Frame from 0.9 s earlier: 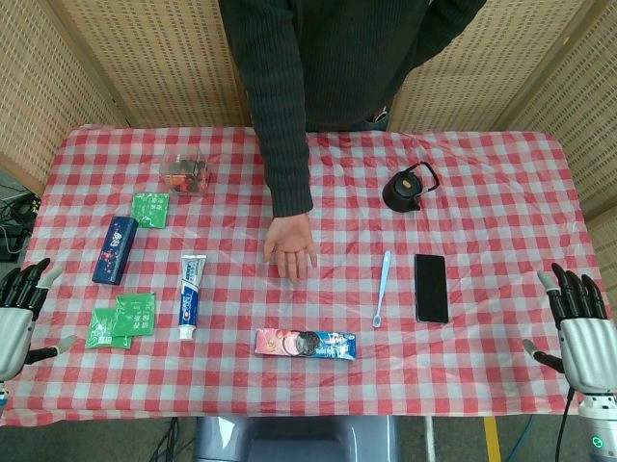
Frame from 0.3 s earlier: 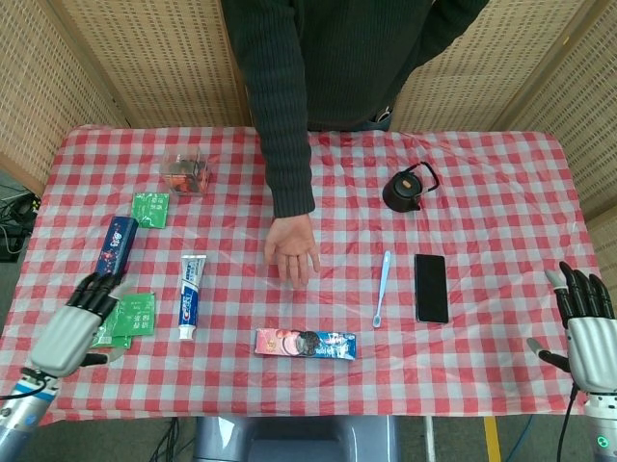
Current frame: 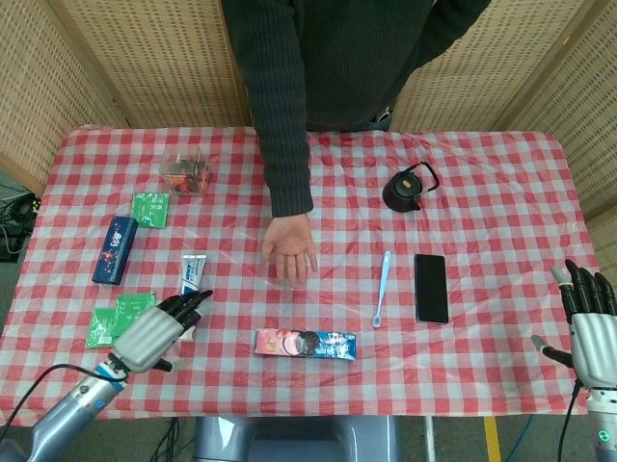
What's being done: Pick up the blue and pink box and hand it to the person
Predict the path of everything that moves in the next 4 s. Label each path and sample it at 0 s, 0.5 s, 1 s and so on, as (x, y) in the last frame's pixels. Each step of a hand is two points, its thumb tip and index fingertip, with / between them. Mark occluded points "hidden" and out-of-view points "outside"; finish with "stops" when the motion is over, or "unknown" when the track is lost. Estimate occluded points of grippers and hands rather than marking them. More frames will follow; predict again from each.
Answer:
blue and pink cookie box: (306, 344) (306, 344) (306, 344) (307, 334) (284, 273) (275, 253) (278, 251) (279, 255) (279, 258)
left robot hand: (184, 364)/(211, 303) (258, 367)/(300, 313) (297, 363)/(330, 321) (301, 349)/(321, 313) (279, 290)/(293, 252) (271, 269)/(284, 234) (263, 263)/(287, 199) (176, 277)/(180, 202) (113, 288)/(98, 211)
right robot hand: (533, 336)/(552, 268) (540, 333)/(561, 263) (544, 329)/(566, 261) (543, 328)/(564, 260) (537, 328)/(556, 260) (538, 327)/(558, 259) (538, 328)/(558, 260) (534, 331)/(554, 262) (531, 333)/(550, 264)
person's hand: (264, 264)/(281, 280) (263, 262)/(281, 278) (265, 261)/(282, 277) (261, 258)/(279, 276) (255, 263)/(269, 284) (252, 263)/(264, 284) (252, 260)/(266, 278) (254, 256)/(269, 278) (255, 253)/(271, 279)

